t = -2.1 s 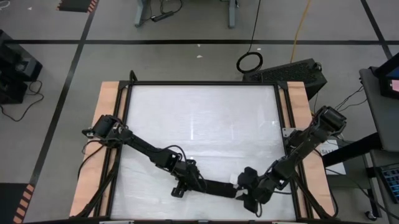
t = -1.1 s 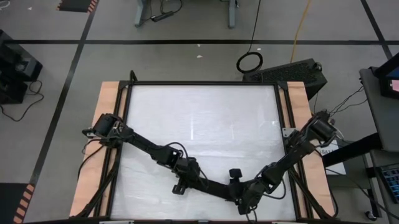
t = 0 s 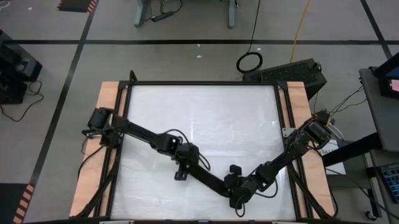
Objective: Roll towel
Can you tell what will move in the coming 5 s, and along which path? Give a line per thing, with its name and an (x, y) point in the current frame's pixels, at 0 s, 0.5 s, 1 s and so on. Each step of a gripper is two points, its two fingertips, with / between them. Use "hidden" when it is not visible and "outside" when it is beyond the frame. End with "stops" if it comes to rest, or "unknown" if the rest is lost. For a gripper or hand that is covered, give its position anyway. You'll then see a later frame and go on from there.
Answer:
rolled black towel: (210, 180) (208, 169) (203, 149) (200, 141) stops
robot's left gripper: (193, 165)/(192, 173) (193, 158)/(192, 166) (191, 166)/(190, 174) (186, 168)/(185, 177) (181, 168)/(180, 177) (177, 162)/(176, 172) (174, 147)/(175, 156) (165, 133)/(167, 142) (164, 132)/(166, 139) (166, 127)/(169, 133) (166, 123)/(168, 128)
robot's right gripper: (224, 191)/(224, 184) (218, 180)/(220, 174) (210, 164)/(214, 159) (204, 153)/(208, 149) (200, 152)/(205, 145) (208, 149)/(212, 140) (230, 147)/(233, 138) (248, 139)/(251, 130) (248, 146)/(250, 139) (249, 144)/(251, 137) (251, 136)/(252, 130)

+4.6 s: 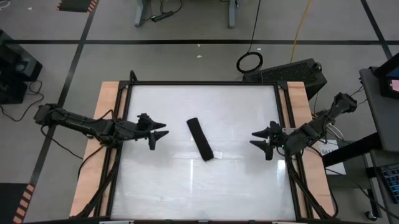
robot's right gripper: (250, 142)/(251, 135) (251, 135)/(252, 129) (251, 131)/(252, 125) (251, 128)/(253, 122) stops

